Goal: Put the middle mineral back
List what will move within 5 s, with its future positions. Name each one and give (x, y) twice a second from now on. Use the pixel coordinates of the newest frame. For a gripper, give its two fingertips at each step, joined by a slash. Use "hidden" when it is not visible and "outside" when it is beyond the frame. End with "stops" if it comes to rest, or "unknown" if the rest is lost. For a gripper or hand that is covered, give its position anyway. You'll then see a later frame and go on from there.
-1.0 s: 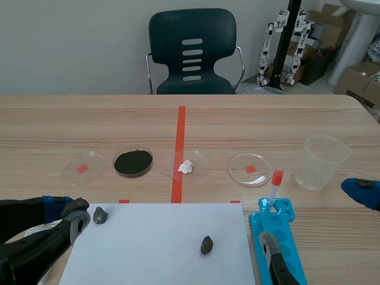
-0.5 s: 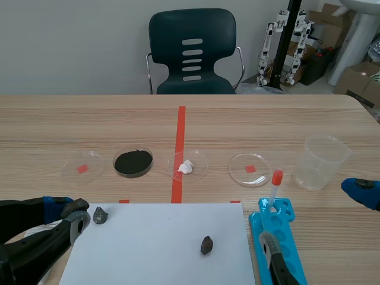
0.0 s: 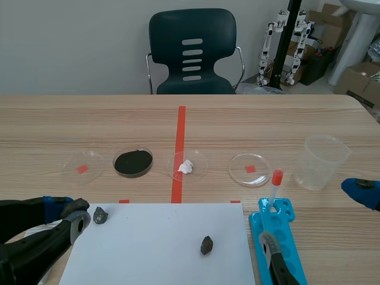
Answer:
dark brown mineral rock: (75, 208) (102, 207) (129, 207) (151, 210) (152, 228) (151, 233) stops
robot's left gripper: (72, 207)/(79, 213) (132, 184)/(138, 189) (145, 181)/(150, 184) (147, 212)/(153, 215) (148, 226)/(154, 230) (144, 233)/(150, 237) (136, 223)/(167, 242) (141, 216)/(173, 237) stops

